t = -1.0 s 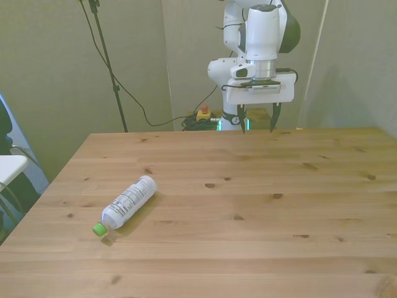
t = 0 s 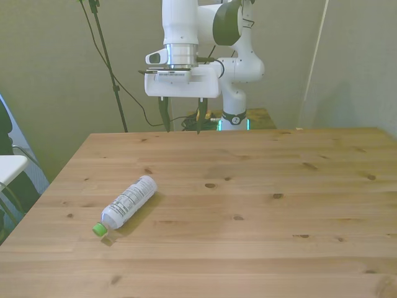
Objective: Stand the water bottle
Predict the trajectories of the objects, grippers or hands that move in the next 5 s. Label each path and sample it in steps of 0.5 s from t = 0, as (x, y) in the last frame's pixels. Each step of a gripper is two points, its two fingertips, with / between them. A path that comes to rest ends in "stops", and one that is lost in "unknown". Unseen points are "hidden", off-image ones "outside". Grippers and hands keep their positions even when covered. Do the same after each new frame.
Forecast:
white bottle with green cap: (127, 204) (127, 204) (127, 204) (127, 204) (127, 204) (128, 204) (131, 204) (133, 203) (130, 198) (136, 182) (146, 186)
gripper: (174, 126)/(200, 128) (145, 139)/(172, 143) (99, 165)/(124, 174) (88, 197)/(111, 210) (92, 220)/(115, 236) (94, 223)/(117, 238) (100, 223)/(118, 235) (107, 226)/(115, 231) (95, 208)/(102, 213) (109, 158)/(117, 162) (146, 159)/(154, 163)

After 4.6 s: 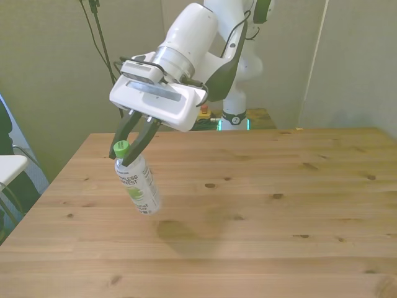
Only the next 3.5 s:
white bottle with green cap: (137, 179) (148, 188) (159, 197) (165, 202) stops
gripper: (116, 157)/(124, 161) (151, 164)/(158, 169) (154, 180)/(161, 186) (150, 180)/(162, 189) (147, 170)/(169, 185) (150, 135)/(179, 146) (179, 143)/(210, 149) (194, 138)/(224, 137)

